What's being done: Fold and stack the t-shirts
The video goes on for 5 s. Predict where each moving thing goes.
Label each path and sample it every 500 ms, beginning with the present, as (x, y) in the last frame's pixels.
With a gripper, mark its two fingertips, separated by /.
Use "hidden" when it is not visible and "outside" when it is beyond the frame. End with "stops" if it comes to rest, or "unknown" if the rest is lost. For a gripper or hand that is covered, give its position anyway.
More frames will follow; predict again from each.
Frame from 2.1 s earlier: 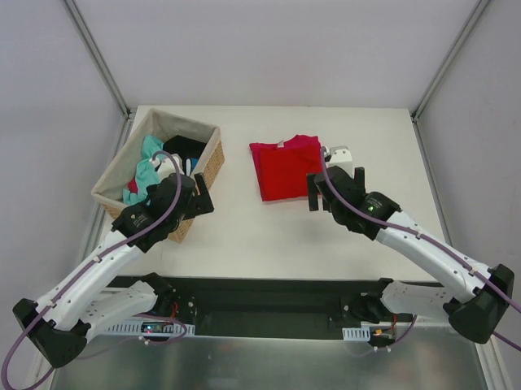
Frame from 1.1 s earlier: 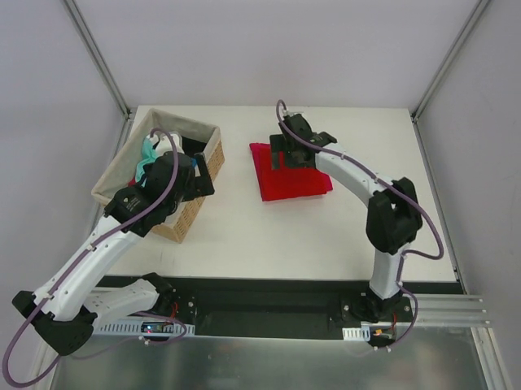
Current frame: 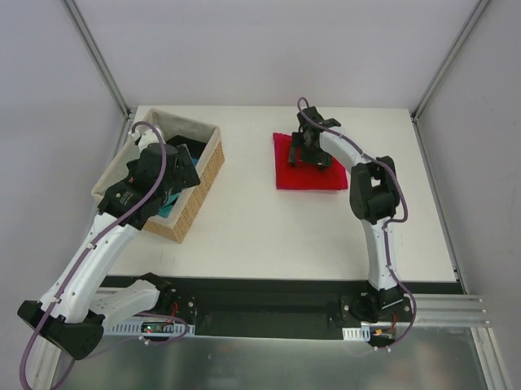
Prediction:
folded red t-shirt stack: (310, 162) (338, 150) (369, 144) (374, 143) (374, 143) (374, 143) (374, 143) (379, 139) (388, 131) (393, 129) (393, 129)
robot's left gripper: (160, 181)/(192, 172) (159, 177)/(191, 168) (160, 176)/(191, 167) (161, 175)/(192, 166) (166, 176)/(196, 167) (166, 177)/(196, 167) (167, 177)/(197, 168) (166, 175)/(197, 167) (168, 171)/(198, 163) (165, 153)/(197, 146) (151, 164)/(179, 153)
robot's right gripper: (296, 166)/(320, 169) (327, 151)/(349, 158) (360, 140)/(381, 151) (345, 113)/(371, 122) (303, 156)/(327, 159) (315, 180)/(339, 185) (345, 174)/(369, 182) (355, 167)/(377, 176) (366, 154)/(387, 165) (351, 142)/(375, 152) (303, 165)/(331, 167)

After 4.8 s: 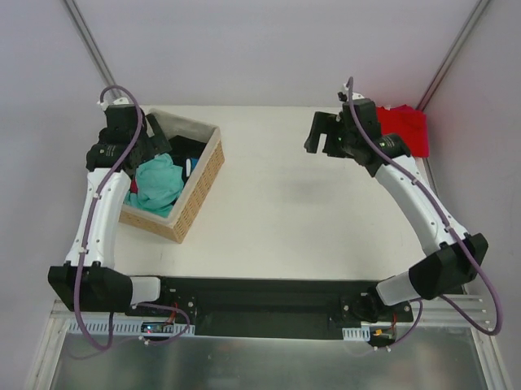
wicker laundry basket: (160, 174) (160, 174) (160, 174) (160, 174) (160, 174) (160, 174) (160, 174) (160, 174) (160, 174) (144, 179) (137, 162)
teal t-shirt: (155, 180) (155, 180) (155, 180) (157, 171) (180, 146) (260, 172) (271, 223) stops
robot's left gripper: (136, 158)/(166, 145) (154, 176)/(180, 165) (151, 175)/(163, 170) (154, 167)/(155, 167) (183, 74)/(184, 74) (305, 149)/(306, 150) (281, 195)/(306, 205) (203, 129)/(236, 128) (171, 191)/(201, 186) (188, 186)/(189, 186) (176, 154)/(177, 153)
robot's right gripper: (307, 144)/(335, 148) (298, 182)/(326, 182) (305, 186)/(333, 185) (304, 187)/(333, 186) (300, 192)/(328, 190) (322, 189)/(353, 191) (330, 192)/(362, 195) (325, 192)/(356, 194) (319, 195)/(349, 196) (318, 196)/(348, 197) (312, 198)/(342, 199)

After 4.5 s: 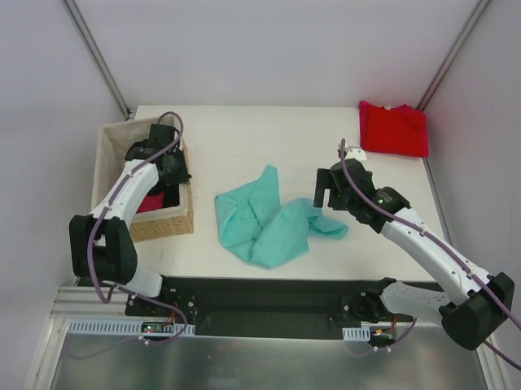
wicker laundry basket: (143, 179) (137, 161) (131, 144) (125, 129) stops
robot's left gripper: (185, 184)/(186, 184) (177, 151)/(179, 151) (179, 138)/(180, 138) (166, 133)/(167, 132) (158, 117)/(175, 108) (192, 110)/(221, 119) (203, 215)/(230, 215) (217, 211)/(243, 210) (226, 212)/(251, 212) (233, 210)/(234, 210) (234, 209)/(234, 209)
robot's right gripper: (318, 196)/(348, 197) (312, 199)/(341, 199) (302, 200)/(330, 200) (299, 203)/(327, 201) (293, 206)/(321, 203) (293, 213)/(321, 208) (303, 204)/(333, 201) (318, 195)/(349, 195) (316, 197)/(345, 197) (313, 197)/(343, 197) (280, 182)/(307, 178)

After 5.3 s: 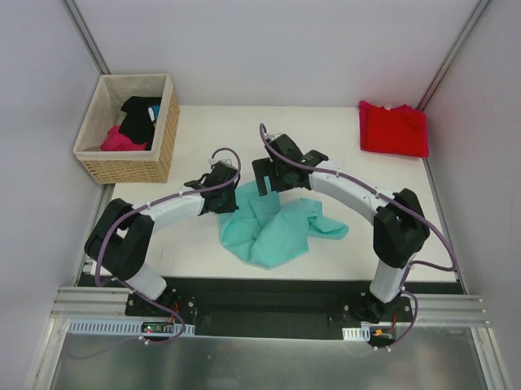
teal t-shirt: (271, 223) (272, 223) (268, 210) (275, 216) (287, 238) (289, 242) (281, 234) (270, 234) stops
robot's left gripper: (233, 208)/(234, 208) (232, 208)/(232, 208) (229, 205)/(230, 205) (208, 150)/(208, 150) (210, 215)/(210, 215) (214, 206)/(214, 206) (207, 171)/(208, 171) (180, 236)/(206, 228) (202, 175)/(232, 169) (215, 173)/(240, 168) (219, 168)/(242, 163)
robot's right gripper: (262, 191)/(287, 185) (269, 213)/(294, 206) (286, 205)/(286, 205) (309, 148)/(310, 148) (311, 219)/(341, 212) (304, 209)/(333, 203) (297, 217)/(324, 210) (297, 219)/(323, 213) (298, 211)/(326, 206) (316, 197)/(347, 195) (320, 198)/(351, 197)

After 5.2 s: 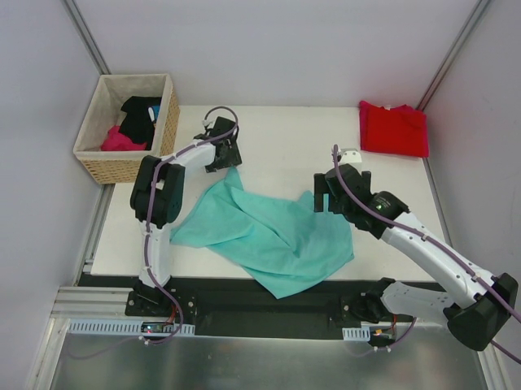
teal t-shirt: (269, 234) (269, 234) (269, 234) (269, 234) (269, 234) (269, 234) (269, 234) (269, 234) (264, 202) (271, 177) (276, 191)
robot's left gripper: (217, 169)/(234, 164) (220, 168)/(223, 167) (216, 170)/(226, 167) (220, 164)/(230, 161) (224, 169)/(234, 166) (231, 168)/(231, 168) (231, 168)/(232, 167) (231, 168)/(232, 168) (225, 139)/(226, 139) (183, 77)/(183, 77) (186, 183)/(186, 183)
robot's right gripper: (320, 198)/(351, 197) (319, 201)/(349, 200) (318, 200)/(346, 201) (316, 200)/(344, 201) (316, 200)/(344, 201) (319, 199)/(347, 201) (322, 191)/(346, 197) (331, 196)/(331, 196) (340, 151)/(340, 151) (363, 101)/(363, 101) (348, 209)/(348, 209)

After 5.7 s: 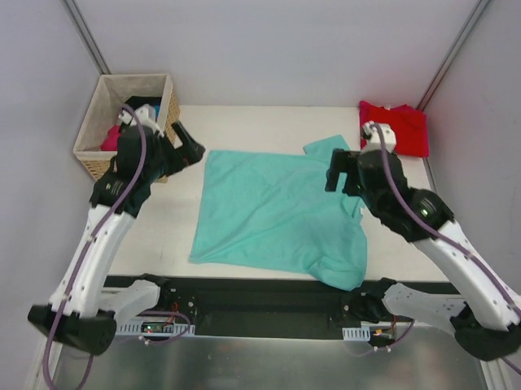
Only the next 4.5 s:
teal t-shirt: (282, 211) (282, 211) (282, 211) (280, 206) (275, 192) (272, 182) stops
robot's left gripper: (177, 161)/(204, 149) (212, 176)/(235, 167) (215, 166)/(238, 156) (212, 164)/(233, 153) (200, 140)/(219, 127) (211, 125)/(232, 113) (210, 205)/(233, 195) (207, 207)/(230, 197) (244, 200)/(265, 192) (254, 203)/(275, 196)
robot's right gripper: (329, 172)/(363, 173) (317, 164)/(344, 167) (322, 162)/(346, 168) (314, 159)/(336, 166) (308, 138)/(328, 147) (311, 127)/(335, 135) (303, 210)/(327, 211) (297, 217)/(322, 216) (300, 215)/(326, 215) (314, 216)/(341, 214)

